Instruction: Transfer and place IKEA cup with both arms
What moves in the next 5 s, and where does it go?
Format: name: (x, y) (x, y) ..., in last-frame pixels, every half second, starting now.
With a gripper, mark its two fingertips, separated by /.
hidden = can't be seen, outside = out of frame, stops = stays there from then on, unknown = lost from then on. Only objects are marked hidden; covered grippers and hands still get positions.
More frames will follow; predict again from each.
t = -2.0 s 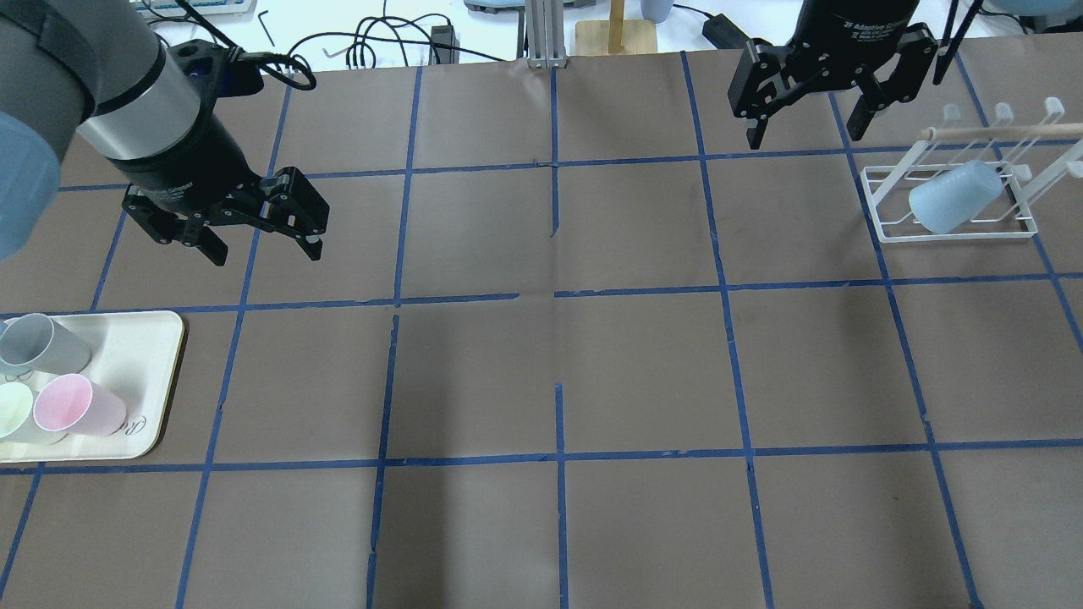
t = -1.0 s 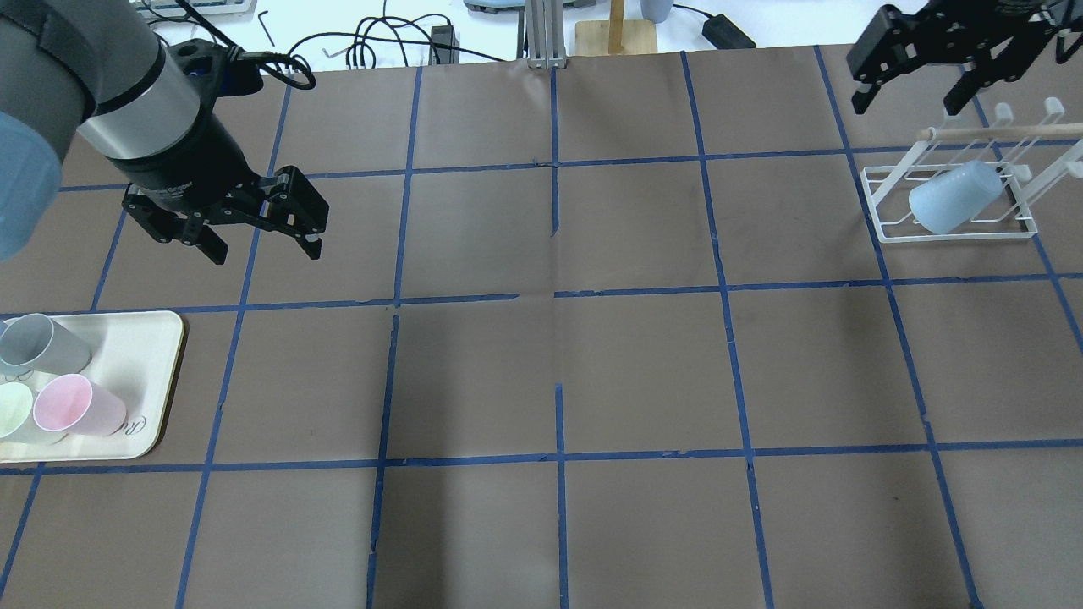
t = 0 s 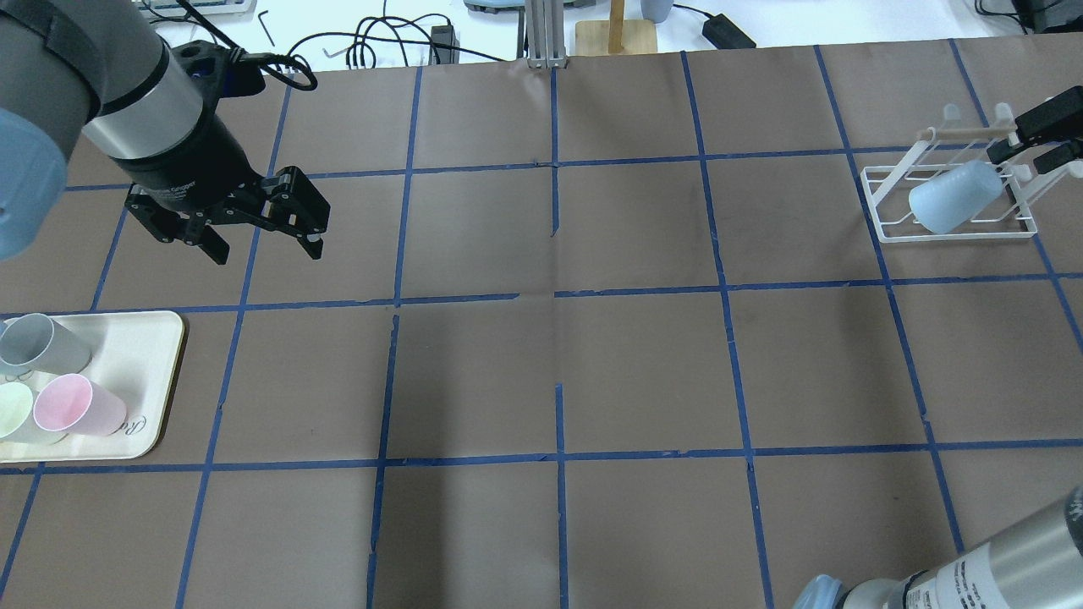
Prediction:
light blue cup: (954, 196) (954, 196) (954, 196) (954, 196) (954, 196) (955, 196) (958, 196) (961, 196) (966, 190) (978, 178) (992, 162)
robot's left gripper: (230, 257)/(316, 252) (228, 257)/(313, 251) (204, 257)/(288, 245) (246, 250)/(323, 225) (264, 249)/(338, 220) (305, 242)/(373, 203) (360, 236)/(417, 186) (393, 223)/(442, 163) (410, 211)/(454, 145) (423, 202)/(462, 130) (460, 178)/(478, 92)
robot's right gripper: (994, 157)/(1037, 167) (977, 166)/(1023, 184) (963, 178)/(1013, 201) (967, 173)/(1018, 199) (959, 176)/(1009, 202) (954, 177)/(1004, 204) (953, 178)/(998, 201) (955, 178)/(994, 199) (962, 172)/(999, 191) (977, 161)/(1018, 179) (1013, 147)/(1063, 161)

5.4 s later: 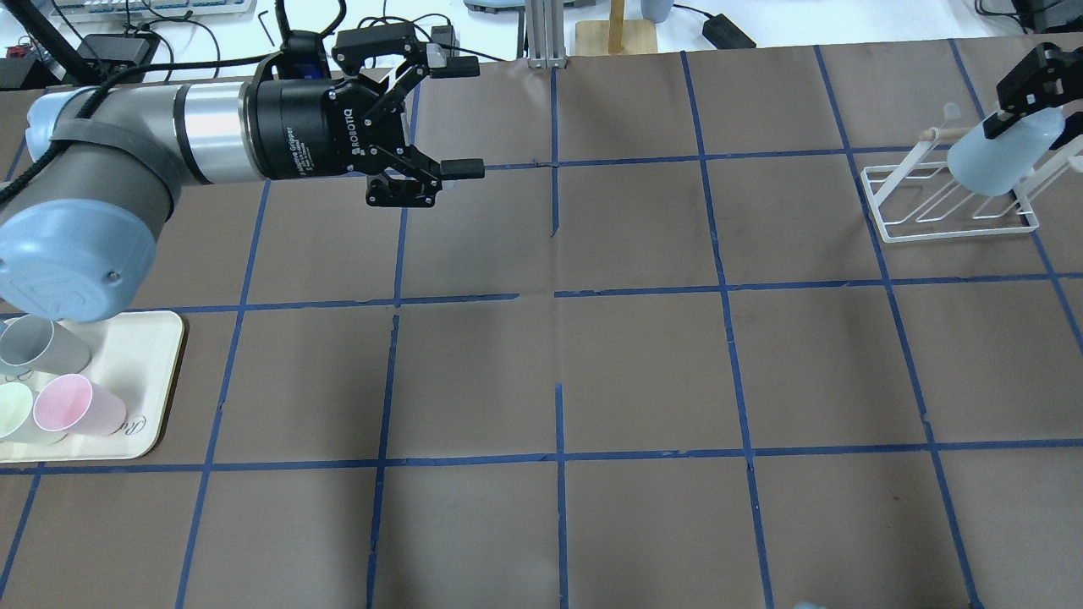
light blue cup: (1004, 151) (805, 94) (663, 45) (568, 64) (531, 89) (508, 101) (499, 106) (496, 108) (495, 109) (495, 111) (475, 102)
robot's left gripper: (486, 163)/(481, 70) (491, 149)/(477, 55) (491, 133)/(471, 34) (485, 112)/(461, 11) (446, 87)/outside (453, 98)/(422, 2) (474, 99)/outside (491, 96)/(464, 3) (513, 90)/(497, 23) (512, 79)/(500, 28) (492, 69)/(479, 19)
robot's right gripper: (987, 130)/(1042, 140) (797, 72)/(840, 92) outside/(681, 41) (573, 36)/(593, 74) (537, 74)/(560, 107) (518, 75)/(542, 110) (506, 80)/(531, 117) (504, 81)/(531, 118) (507, 73)/(540, 122) (510, 69)/(545, 122) (546, 74)/(583, 123)

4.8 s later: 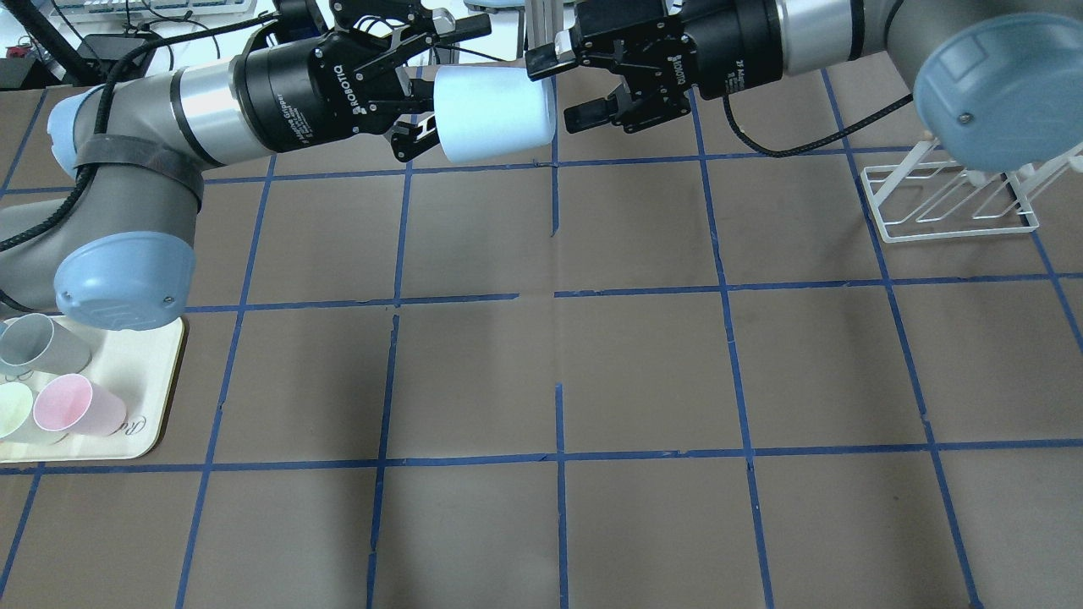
light blue cup: (494, 112) (445, 87) (395, 75) (344, 147) (240, 220) (127, 290) (86, 301) (62, 315) (76, 333) (90, 344) (102, 352)
robot's left gripper: (504, 75)/(491, 24) (465, 48)/(458, 22) (401, 35)/(400, 32) (362, 114)/(362, 112) (287, 210)/(288, 209) (164, 283)/(166, 283) (97, 303)/(99, 303) (96, 314)/(98, 314) (107, 334)/(109, 334) (116, 343)/(120, 343) (102, 340)/(131, 343)
robot's right gripper: (528, 70)/(563, 121) (608, 98)/(652, 134) (778, 143)/(857, 149) (780, 138)/(873, 143) (736, 145)/(826, 154) (731, 145)/(821, 151) (731, 142)/(820, 143) (730, 145)/(818, 145) (729, 147)/(818, 147) stops

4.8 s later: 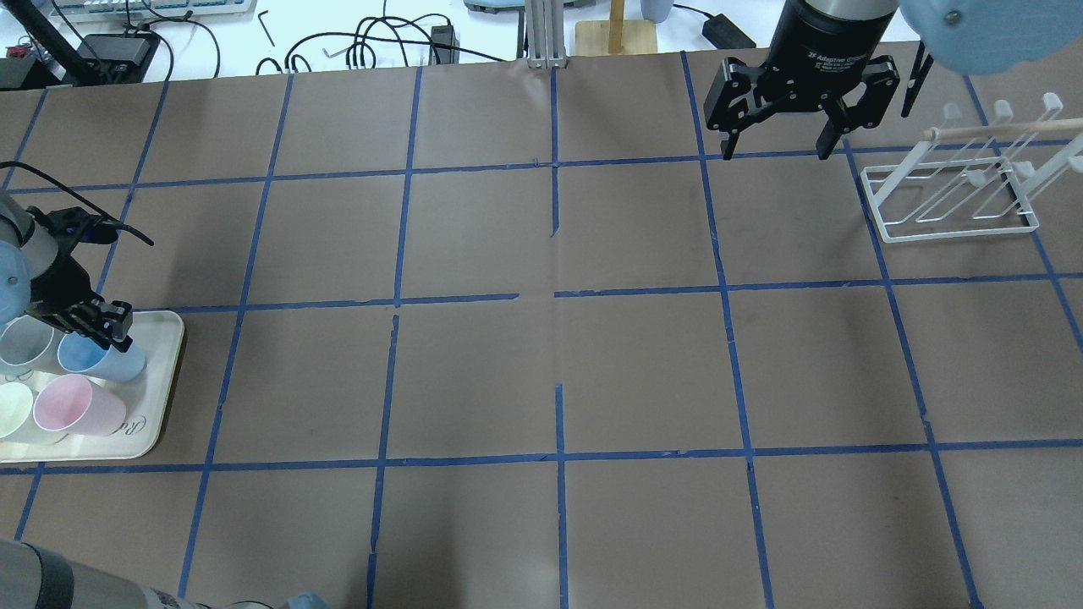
robot's left gripper: (112, 344)/(126, 345) (71, 322)/(127, 328) (56, 257)/(127, 263) (140, 223)/(225, 228) (227, 233)/(313, 237) (221, 241)/(306, 246) (218, 244)/(303, 248) stops

